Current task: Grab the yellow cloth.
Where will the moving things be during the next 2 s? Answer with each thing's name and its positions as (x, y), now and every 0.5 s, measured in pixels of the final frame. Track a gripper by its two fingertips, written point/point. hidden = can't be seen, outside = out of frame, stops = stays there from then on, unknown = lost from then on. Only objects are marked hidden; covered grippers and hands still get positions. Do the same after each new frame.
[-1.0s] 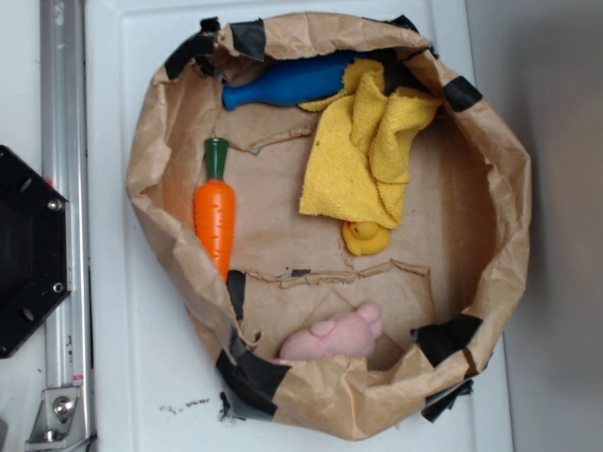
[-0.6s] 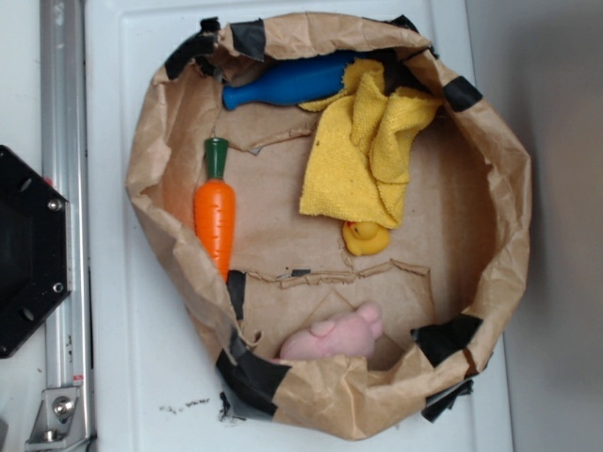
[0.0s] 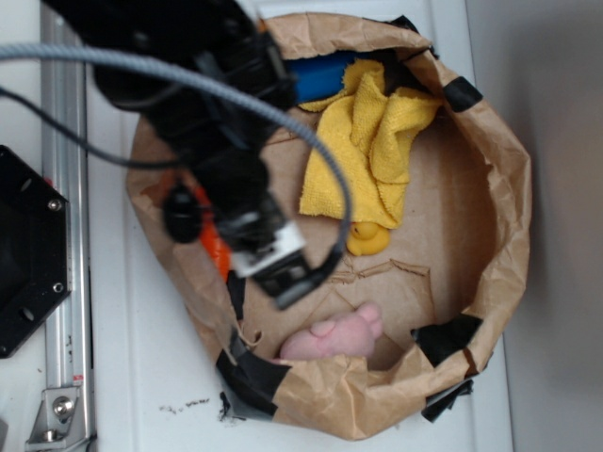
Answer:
yellow cloth: (364, 147) (364, 147) (364, 147) (359, 147) (341, 153)
black robot gripper: (231, 231)/(269, 207) (343, 224)/(382, 193) (400, 188)/(429, 132) (385, 177)/(399, 121) (337, 171)/(360, 145)

